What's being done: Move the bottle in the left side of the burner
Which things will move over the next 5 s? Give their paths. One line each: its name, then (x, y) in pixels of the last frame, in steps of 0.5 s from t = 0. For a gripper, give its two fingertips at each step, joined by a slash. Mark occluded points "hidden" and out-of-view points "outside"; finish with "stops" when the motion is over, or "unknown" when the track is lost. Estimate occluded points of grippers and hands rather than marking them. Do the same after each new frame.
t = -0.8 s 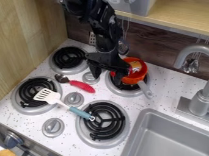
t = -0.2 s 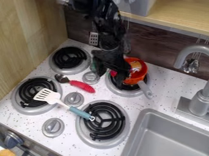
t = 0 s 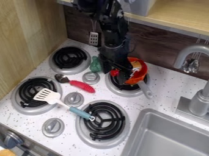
red bottle with yellow label: (128, 69) (128, 69) (128, 69) (128, 69) (127, 68) (130, 65) (134, 60) (123, 64) (104, 60) (84, 53) (64, 49)
black robot gripper: (105, 73)/(120, 85) (107, 68)/(119, 80) (105, 69)/(117, 81) (106, 71)/(117, 83) (109, 75)/(115, 80) (111, 73)/(116, 79) (114, 69)/(120, 75) (104, 77)/(111, 82) (86, 75)/(94, 79) (67, 70)/(76, 73) (50, 67)/(59, 68)

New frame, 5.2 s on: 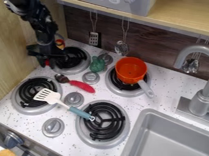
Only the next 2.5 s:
red bottle with yellow label: (55, 50) (46, 60) (44, 63) (42, 67) stops
black robot gripper: (43, 67)/(52, 68) (35, 76)/(44, 76) (32, 79)/(42, 80) (28, 79)/(45, 81) (36, 75)/(56, 77) (57, 71)/(76, 76)

